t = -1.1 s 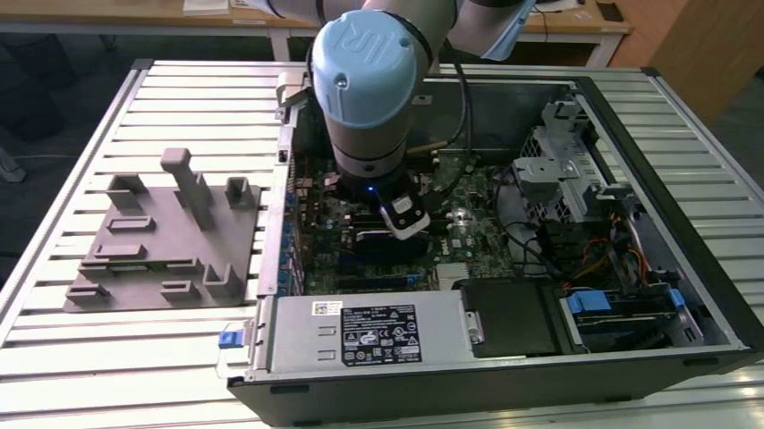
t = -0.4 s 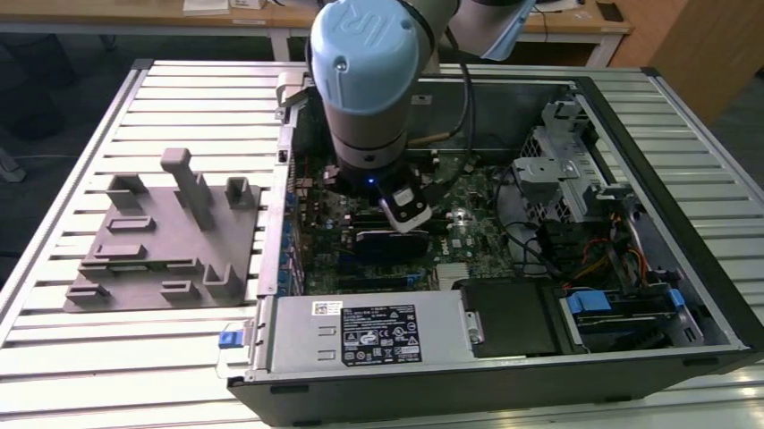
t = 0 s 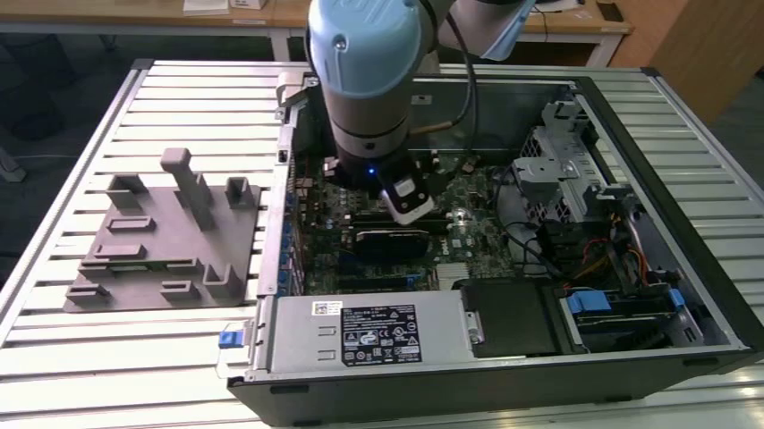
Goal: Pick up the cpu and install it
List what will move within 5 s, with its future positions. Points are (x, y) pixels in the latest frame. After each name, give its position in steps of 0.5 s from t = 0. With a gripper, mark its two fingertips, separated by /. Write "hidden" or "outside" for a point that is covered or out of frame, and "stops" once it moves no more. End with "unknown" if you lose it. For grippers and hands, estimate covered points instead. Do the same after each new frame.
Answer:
gripper: (375, 194)/(374, 194) (375, 190)/(375, 190) (376, 196)/(376, 196) (380, 196)/(380, 196) (383, 192)/(382, 192) (389, 189)/(388, 189) (396, 189)/(396, 189) (400, 188)/(399, 188) (401, 187)/(400, 187) (402, 186)/(401, 186) (406, 184)/(406, 184)

